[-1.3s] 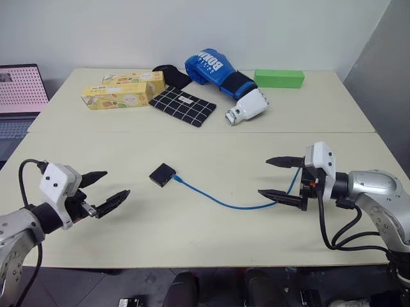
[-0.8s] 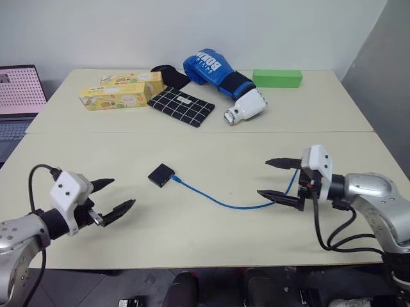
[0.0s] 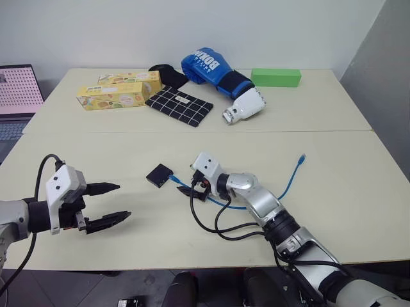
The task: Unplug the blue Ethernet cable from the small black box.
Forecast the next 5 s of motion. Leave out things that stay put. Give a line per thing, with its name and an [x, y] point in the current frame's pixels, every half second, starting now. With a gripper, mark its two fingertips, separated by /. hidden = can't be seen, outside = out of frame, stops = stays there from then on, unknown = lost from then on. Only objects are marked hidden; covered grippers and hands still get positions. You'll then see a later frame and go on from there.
small black box: [160, 175] [156, 176] [172, 162] [165, 174] [169, 180] [178, 184] [187, 186] [190, 187] stops
blue Ethernet cable: [244, 203] [240, 204] [257, 194] [257, 187] [261, 189] [267, 193] [273, 198] [274, 200] stops
left gripper: [120, 186]/[131, 212] [120, 182]/[132, 208] [130, 173]/[143, 189] [159, 174]/[168, 187] [172, 179]/[178, 190] [181, 184]/[184, 193] [190, 188]/[190, 195] [192, 187]/[193, 196] stops
right gripper: [190, 166]/[176, 187] [182, 176]/[176, 182] [195, 160]/[194, 163] [192, 165]/[192, 168] [194, 165]/[195, 175] [200, 163]/[200, 179] [205, 164]/[204, 184] [205, 172]/[202, 188] [204, 175]/[200, 190] [203, 177]/[201, 189] [204, 179]/[203, 188]

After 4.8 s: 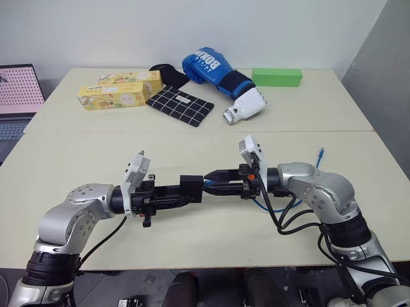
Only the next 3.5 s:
small black box: [192, 189] [192, 190] [184, 185] [170, 171] [143, 142] [133, 151] [130, 158] [133, 157]
blue Ethernet cable: [274, 201] [274, 201] [290, 198] [304, 194] stops
left gripper: [193, 189]/[194, 198] [193, 189]/[194, 199] [186, 185]/[188, 194] [171, 173]/[175, 180] [141, 144]/[149, 149] [128, 152]/[141, 155] [118, 164]/[143, 167] [99, 182]/[122, 193]
right gripper: [204, 177]/[202, 188] [204, 182]/[204, 187] [232, 169]/[230, 173] [255, 151]/[252, 159] [232, 144]/[225, 167] [214, 152]/[206, 176] [223, 151]/[215, 175] [268, 151]/[259, 172]

